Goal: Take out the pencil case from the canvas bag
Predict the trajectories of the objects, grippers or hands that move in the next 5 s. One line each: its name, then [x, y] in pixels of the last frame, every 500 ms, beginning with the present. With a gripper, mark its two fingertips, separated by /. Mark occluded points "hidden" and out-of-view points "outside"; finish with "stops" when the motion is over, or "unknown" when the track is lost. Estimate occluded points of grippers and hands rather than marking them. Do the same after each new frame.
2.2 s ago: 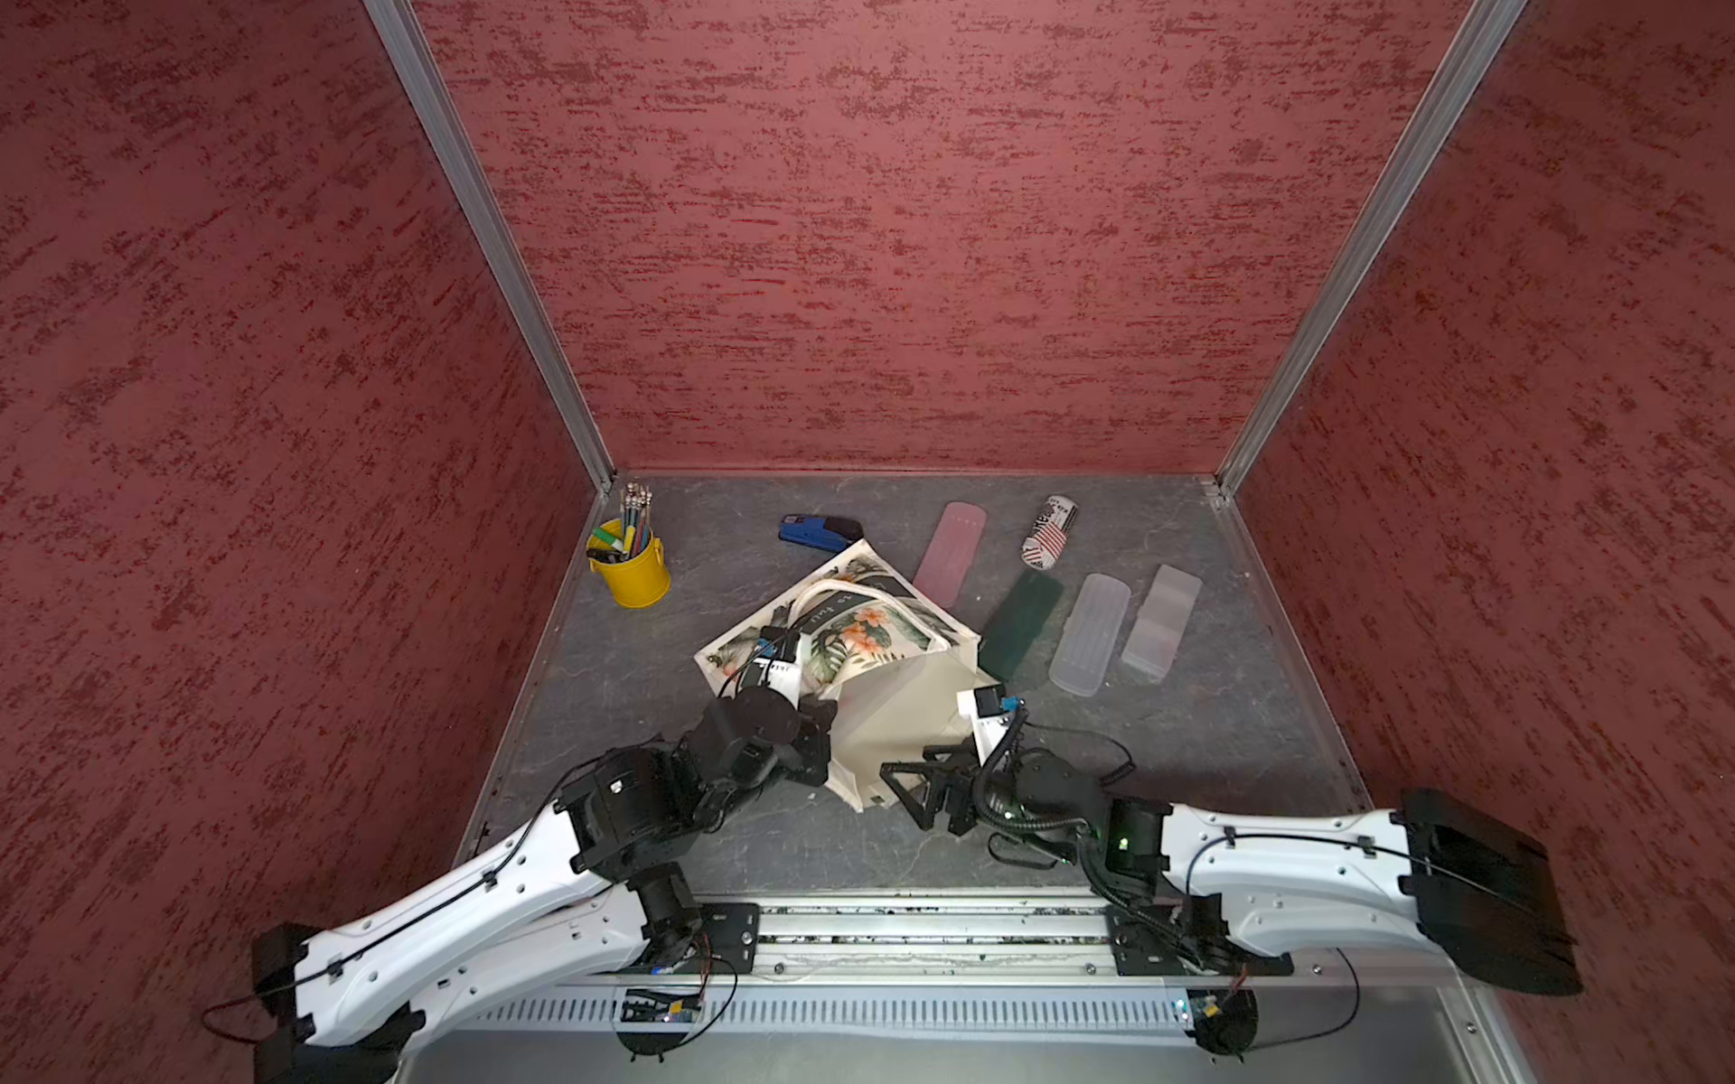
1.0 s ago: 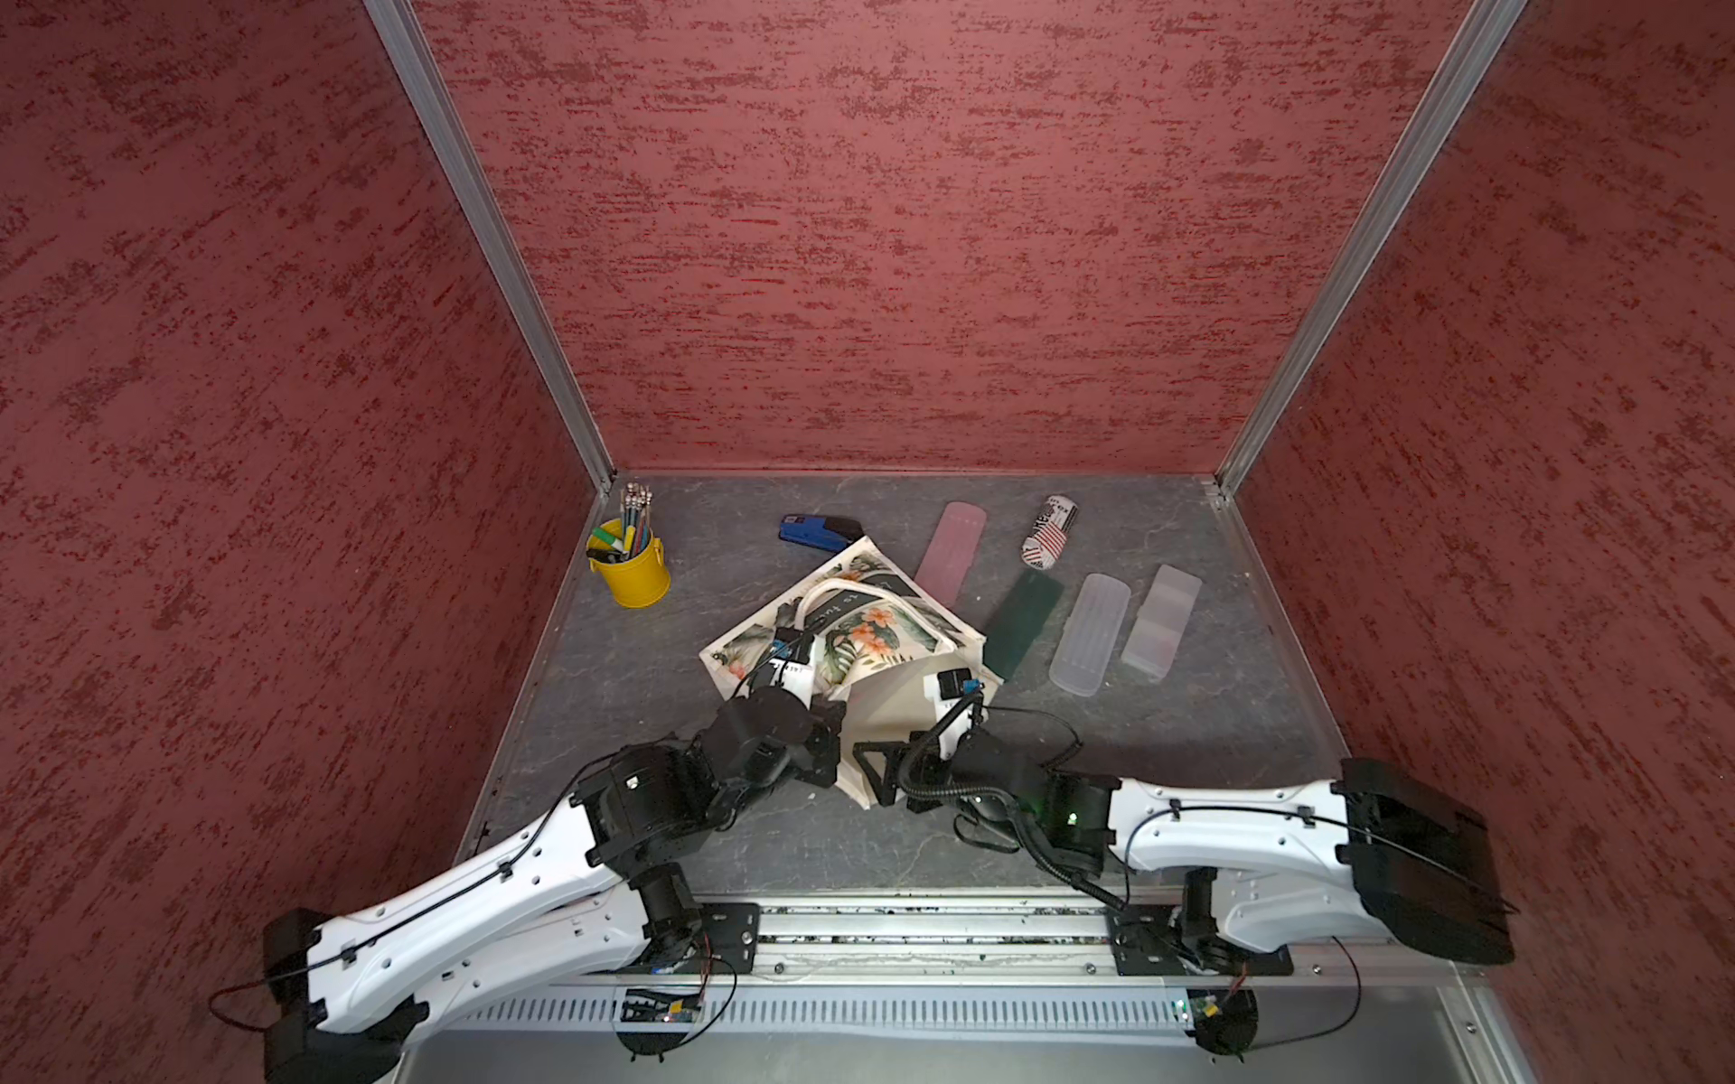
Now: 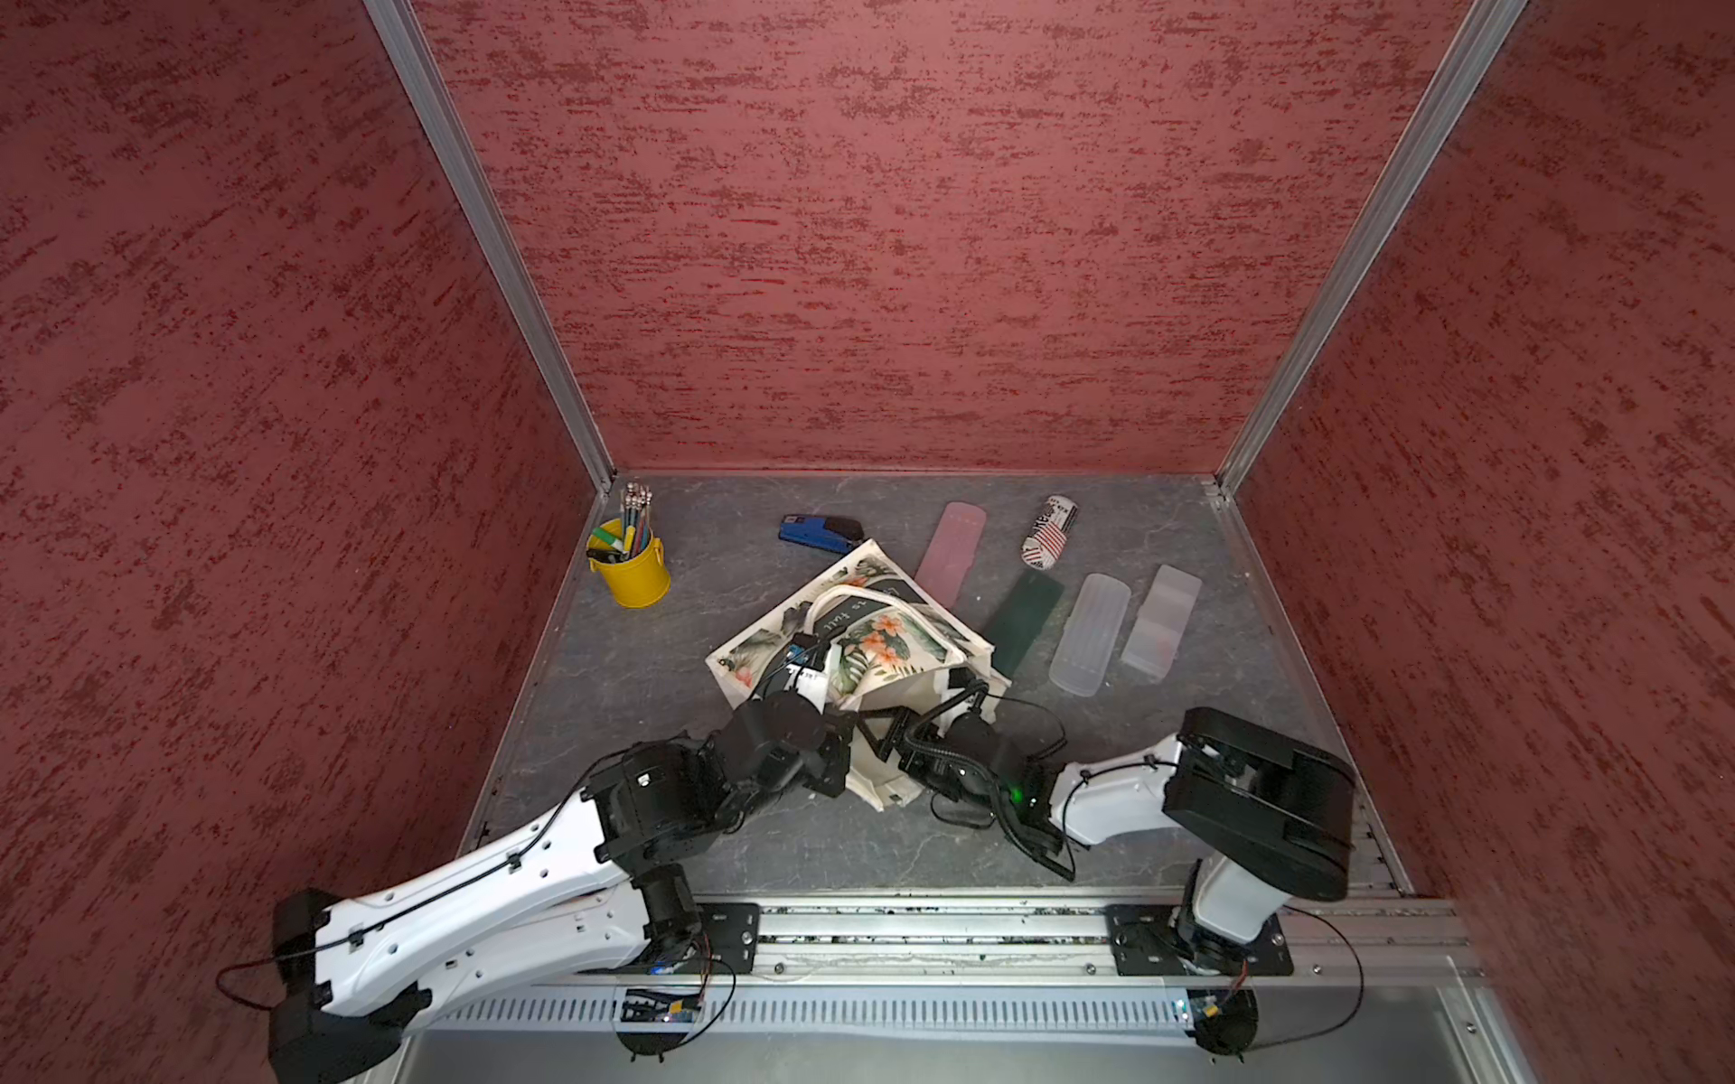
floral canvas tote bag: [859, 672] [857, 672] [853, 672] [849, 672] [854, 677] [903, 688] [909, 696] [862, 708] [833, 729] [850, 724] [853, 725]
translucent pencil case with pink contents: hidden hidden hidden hidden hidden hidden [980, 705] [1056, 657] [1126, 618] [1160, 653] [1177, 696]
robot's left gripper: [853, 718]/[855, 719] [855, 727]/[858, 728] [853, 725]/[855, 726] [852, 724]/[854, 725] [851, 720]/[854, 721] [853, 708]/[855, 709] [834, 686]/[837, 687] [785, 693]/[788, 693] [742, 707]/[744, 707] [773, 693]/[776, 694] [764, 697]/[766, 697]
robot's right gripper: [860, 714]/[895, 739] [882, 685]/[903, 717] [856, 659]/[872, 690] [859, 677]/[868, 688] [870, 674]/[879, 681] [908, 695]/[916, 698] [980, 692]/[987, 695] [1034, 642]/[1044, 647] [1112, 601]/[1126, 611] [1161, 663]/[1172, 676] [1170, 684]/[1180, 699]

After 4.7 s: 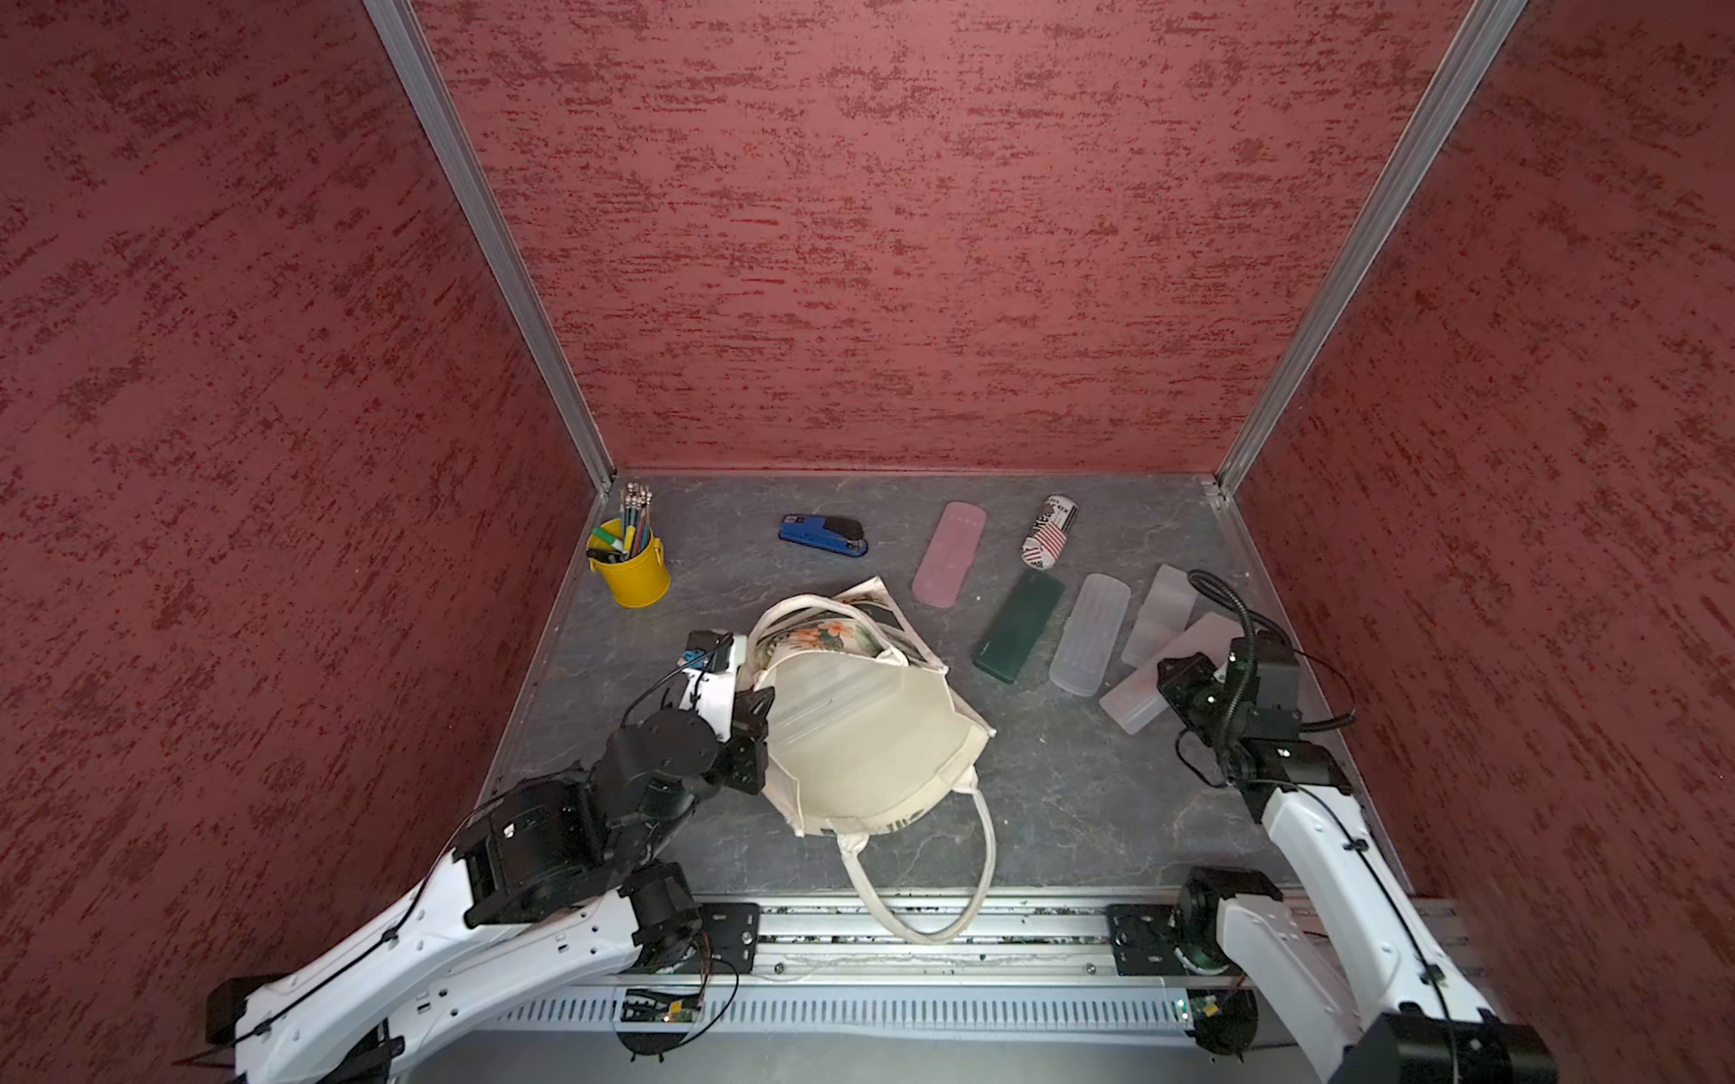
translucent pencil case with pink contents: [1171, 672] [1181, 710] [1197, 728] stops
robot's left gripper: [771, 692]/[774, 693] [762, 698]/[765, 698] [763, 700]/[766, 701] [759, 707]/[762, 707] [757, 709]/[760, 709] [771, 708]/[774, 708] [794, 703]/[797, 704] [806, 698]/[809, 699] stops
robot's right gripper: [1161, 662]/[1172, 676] [1171, 705]/[1180, 720] [1189, 717]/[1196, 734] [1218, 709]/[1221, 725] [1212, 696]/[1219, 739] [1201, 706]/[1218, 767] [1203, 668]/[1217, 722] [1178, 648]/[1194, 695] [1091, 650]/[1110, 685] [977, 673]/[1001, 681] [862, 735]/[896, 708]

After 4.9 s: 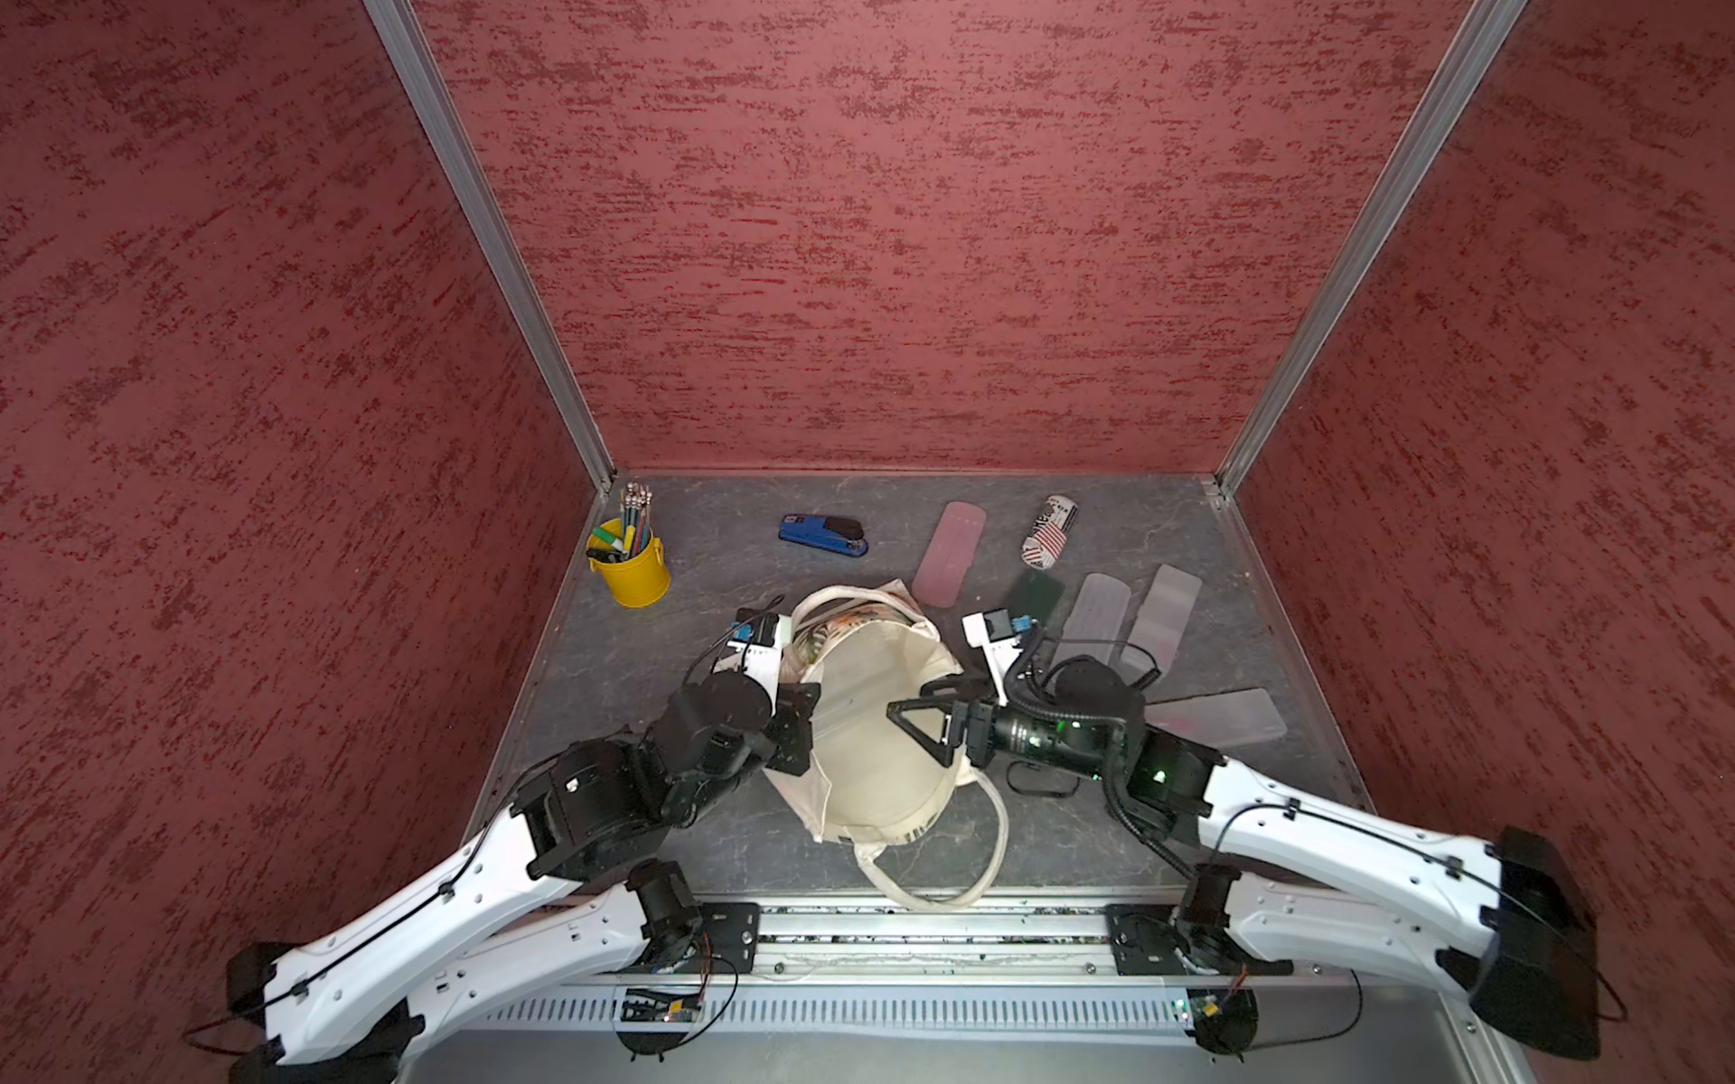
floral canvas tote bag: [873, 721] [875, 719] [878, 718] [884, 716] [886, 710] [877, 704] [868, 698] [857, 688] [845, 675] [851, 685] [827, 671]
robot's left gripper: [818, 691]/[820, 692] [826, 692]/[829, 692] [829, 692]/[831, 692] [833, 693]/[835, 694] [834, 707]/[836, 708] [840, 719]/[843, 719] [838, 726]/[841, 727] [831, 741]/[833, 742] [838, 737]/[840, 737] stops
robot's right gripper: [888, 713]/[918, 694] [842, 736]/[884, 692] [842, 770]/[886, 733] [833, 762]/[886, 738] [833, 706]/[876, 722] [824, 678]/[850, 708] [834, 637]/[850, 667] [828, 622]/[837, 649] [808, 609]/[821, 626] [837, 653]/[858, 671] [805, 651]/[841, 679]

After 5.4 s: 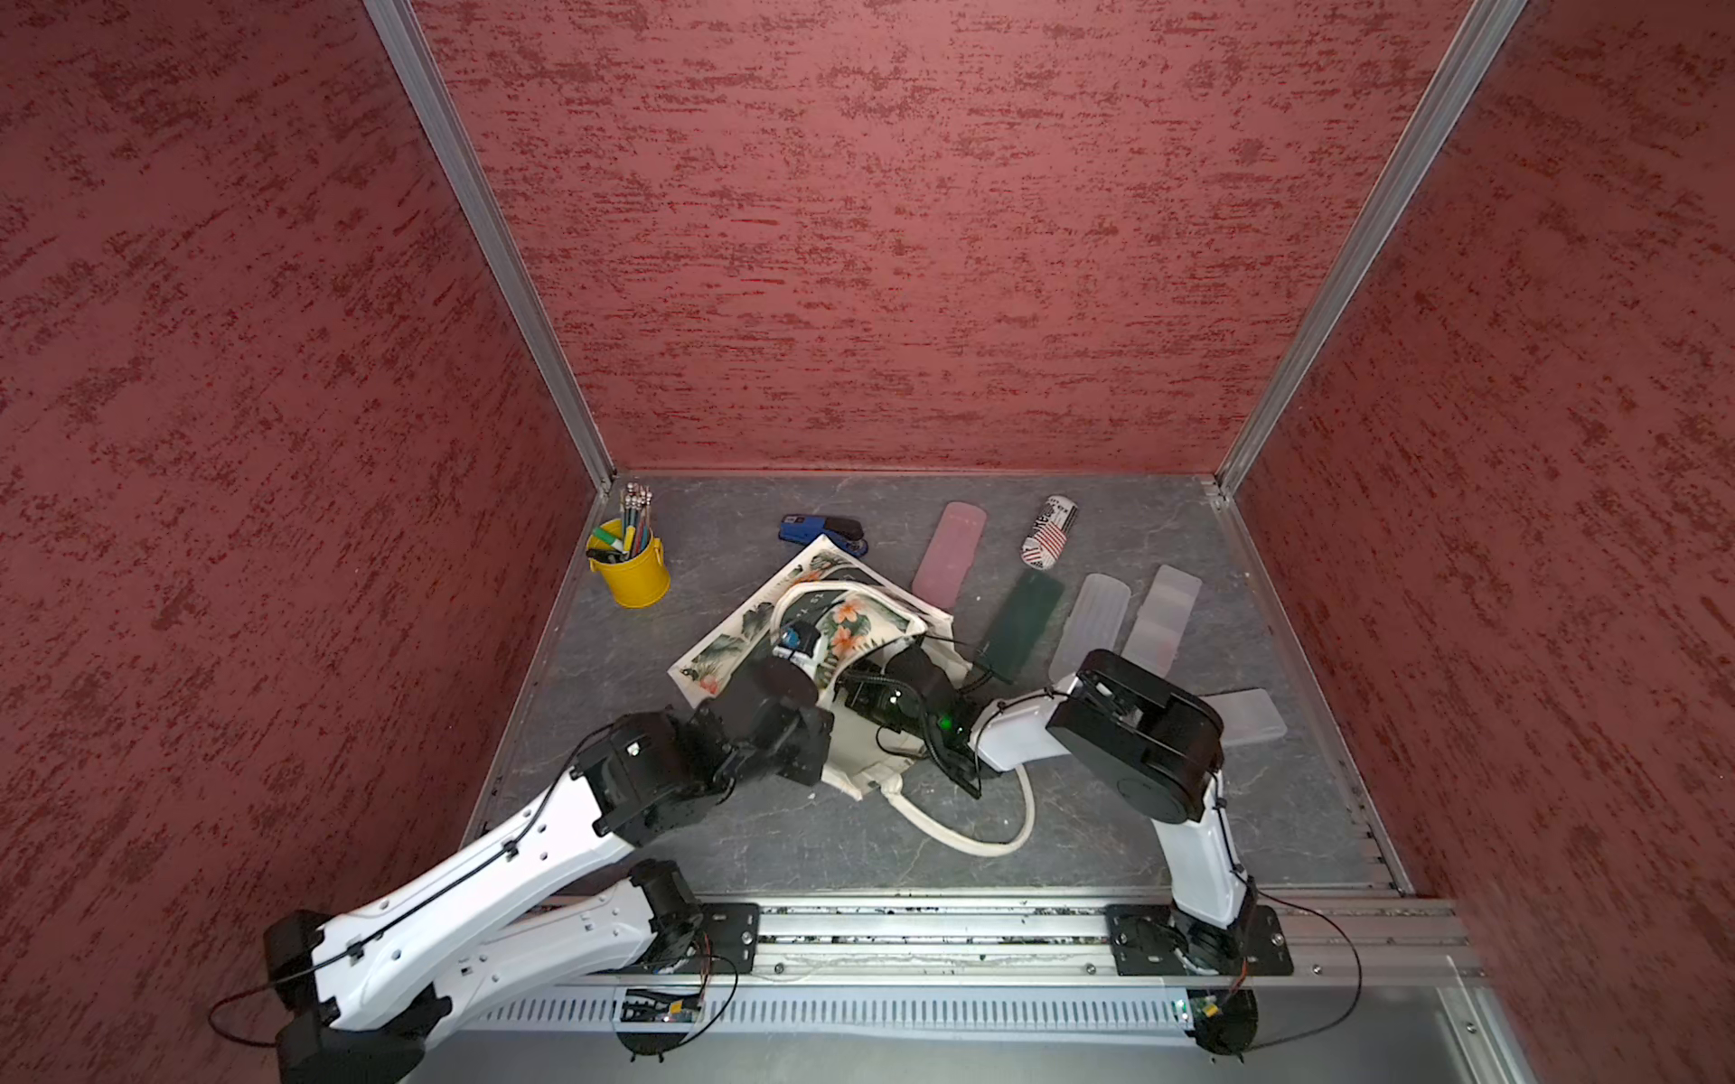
floral canvas tote bag: [819, 667] [859, 673] [837, 674] [797, 668] [789, 670] [821, 677] [839, 676] [838, 697] [824, 705] [830, 672] [828, 670]
robot's left gripper: [823, 715]/[825, 716] [835, 772]/[837, 774] [855, 763]/[858, 764] [791, 719]/[793, 720] [845, 684]/[847, 686] [795, 703]/[797, 704] [838, 720]/[841, 722] [881, 750]/[883, 752] [902, 771]/[903, 773] [812, 704]/[816, 707] [791, 684]/[865, 720]
robot's right gripper: [813, 658]/[849, 680] [848, 679]/[880, 704] [832, 656]/[866, 678] [776, 654]/[818, 671] [769, 722]/[794, 725] [777, 760]/[829, 730] [807, 660]/[851, 669] [798, 633]/[812, 660] [790, 632]/[790, 641] [854, 658]/[854, 659] [797, 722]/[798, 722]

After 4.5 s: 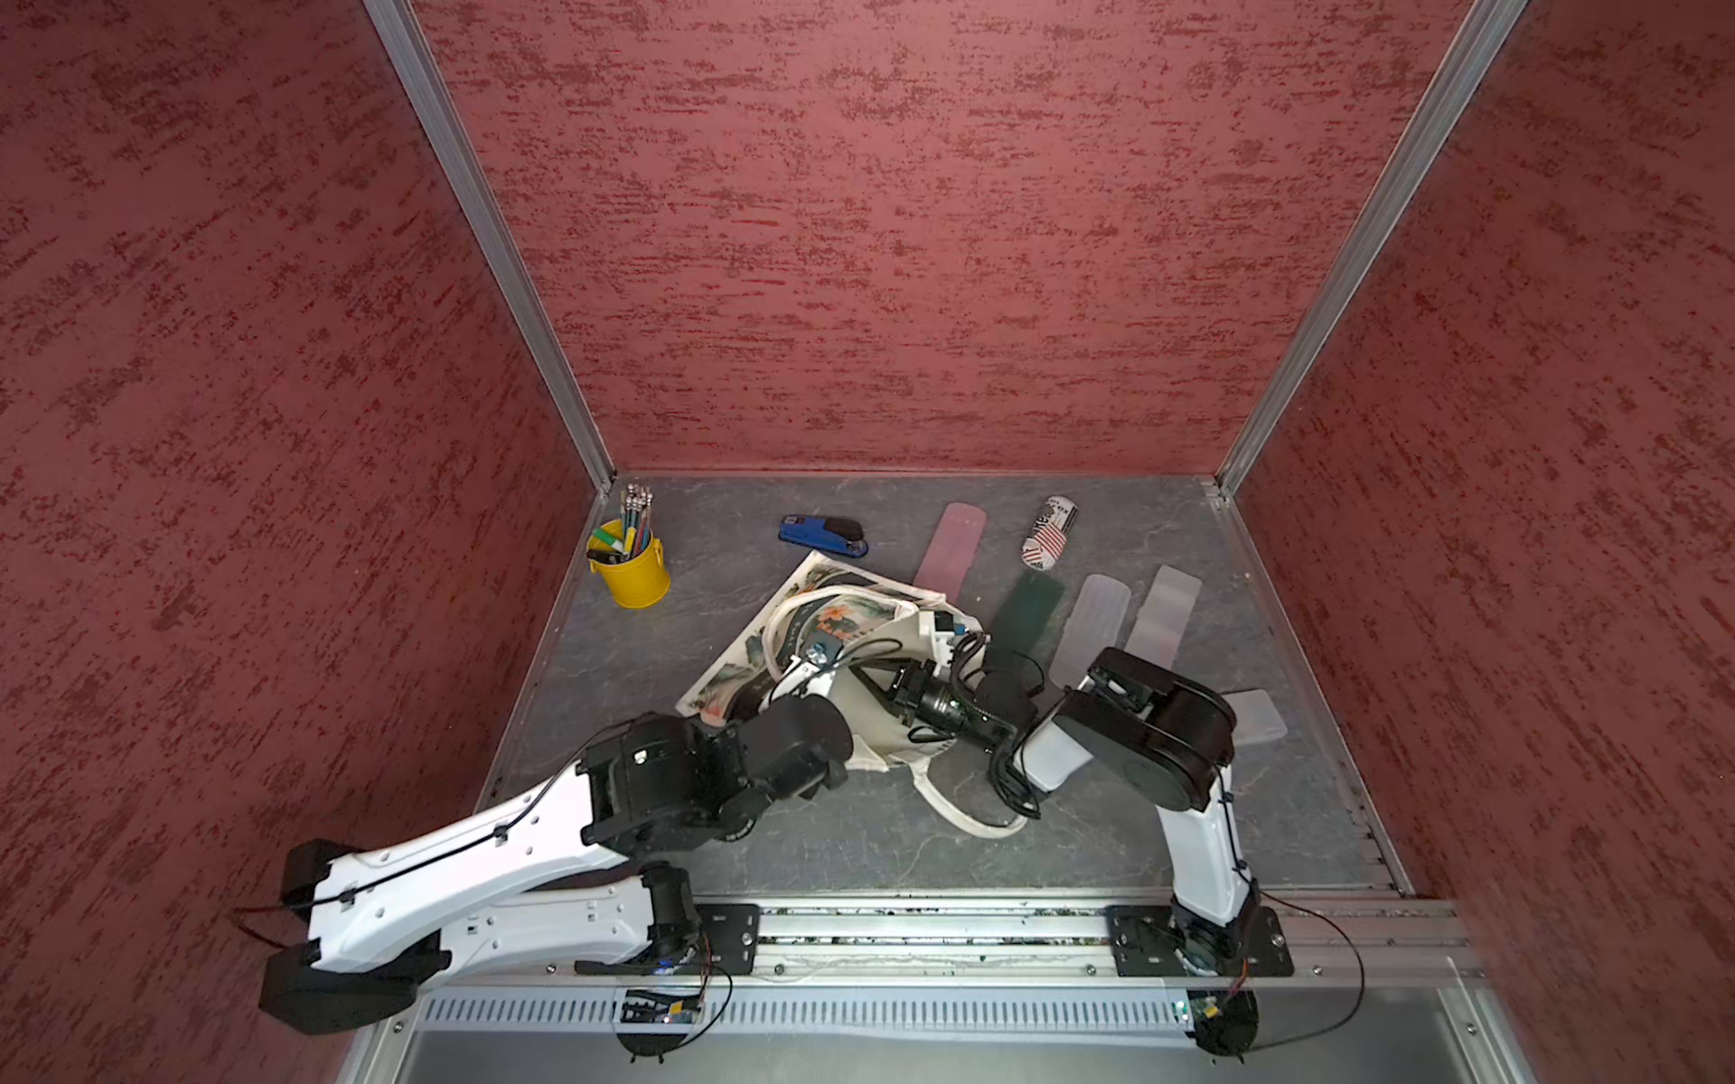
floral canvas tote bag: [830, 672] [828, 670] [855, 655] [870, 642] [870, 637] [883, 632] [915, 661] [937, 686] stops
robot's left gripper: [812, 704]/[816, 707] [791, 684]/[864, 720] [839, 707]/[907, 752] [831, 720]/[897, 765] [862, 697]/[890, 723] [859, 657]/[863, 661] [892, 699]/[896, 704] [915, 713]/[919, 718] [923, 723]/[926, 728] [907, 737]/[910, 742] [905, 724]/[909, 729]
robot's right gripper: [854, 658]/[854, 659] [797, 722]/[798, 722] [847, 689]/[856, 696] [887, 680]/[893, 693] [894, 664]/[899, 679] [892, 683]/[896, 701] [877, 659]/[879, 683] [903, 688]/[910, 713] [901, 681]/[903, 700] [910, 676]/[914, 690] [934, 675]/[938, 684]

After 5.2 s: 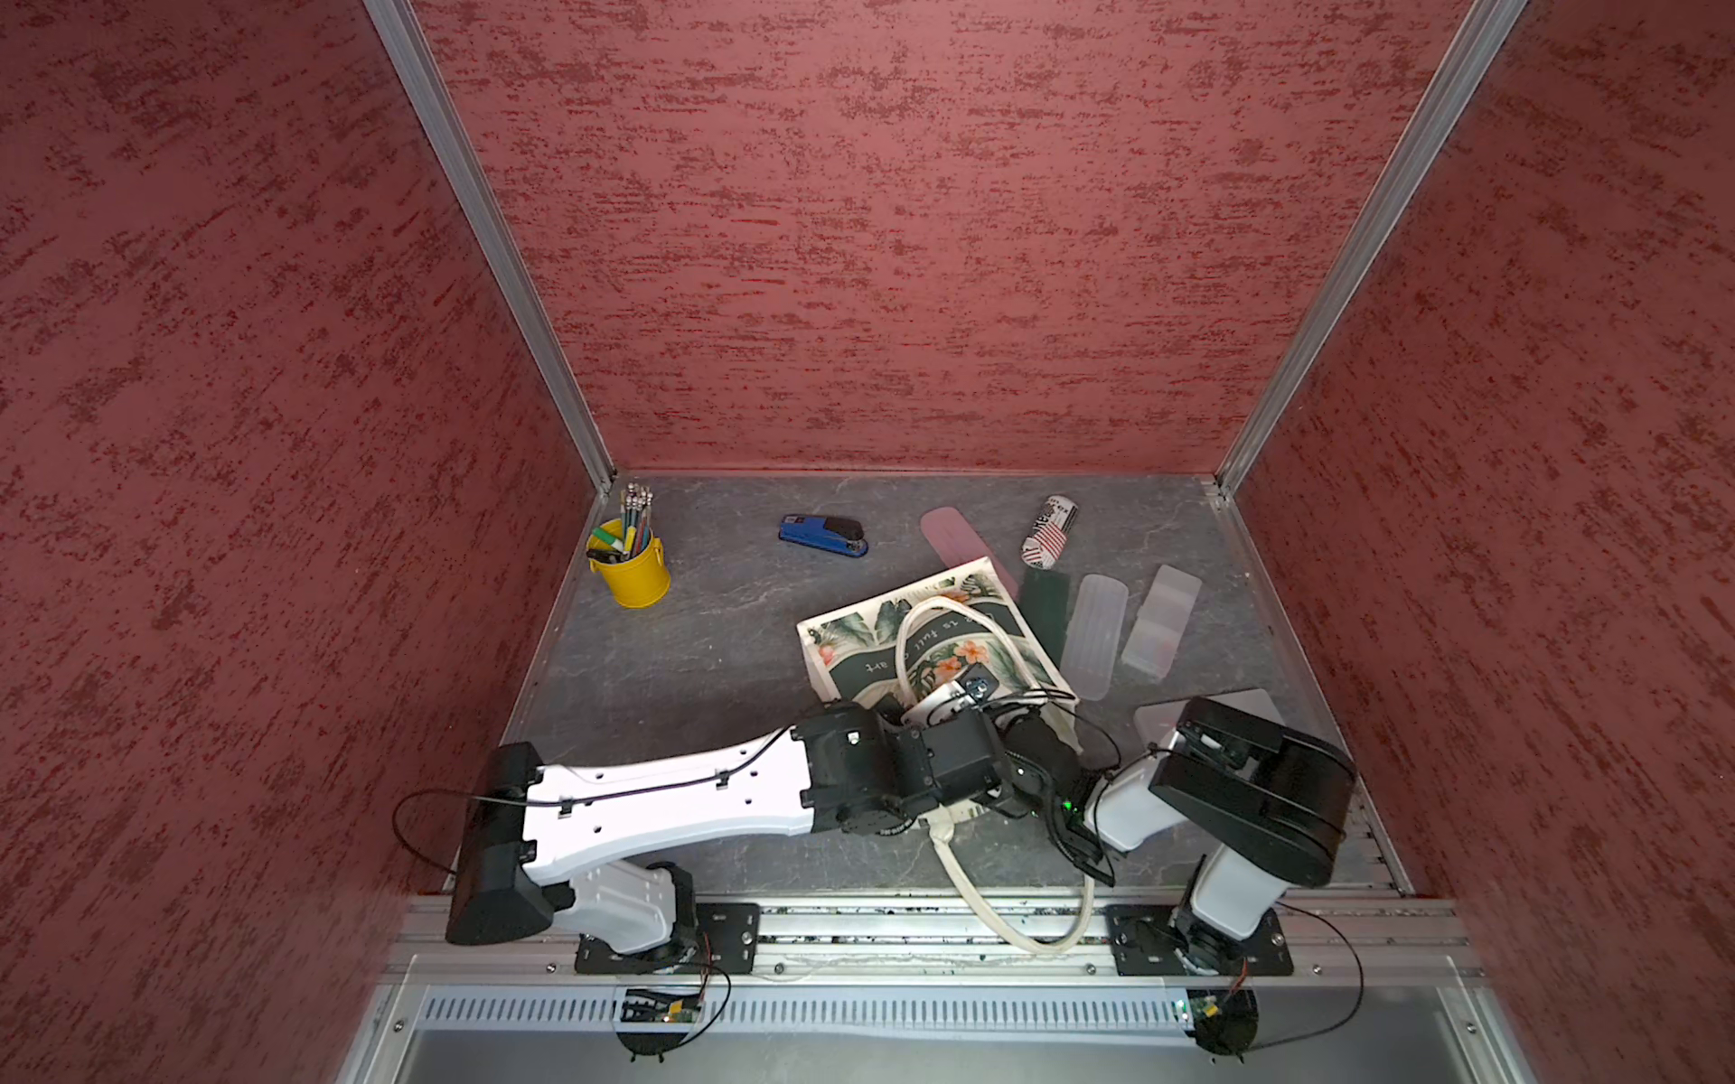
floral canvas tote bag: [935, 688] [954, 688] [944, 689] [930, 685] [905, 665] [892, 656] [858, 669] [836, 694] [827, 711] stops
translucent white rounded pencil case: hidden hidden hidden hidden hidden [949, 673] [970, 666] [996, 628] [1000, 602] [963, 589] [924, 580]
robot's left gripper: [912, 721]/[916, 726] [918, 721]/[922, 725] [920, 725]/[923, 729] [893, 724]/[898, 728] [866, 680]/[871, 683] [843, 642]/[848, 645] [799, 630]/[805, 632] [754, 650]/[760, 651] [736, 682]/[742, 684] [754, 692]/[760, 694] [764, 695]/[769, 696]
robot's right gripper: [927, 694]/[936, 708] [946, 694]/[962, 716] [929, 725]/[950, 749] [909, 719]/[913, 726] [909, 723]/[916, 726] [928, 721]/[933, 721] [933, 729]/[937, 726] [963, 692]/[970, 689] [972, 654]/[980, 655] [946, 640]/[956, 641] [916, 624]/[927, 625]

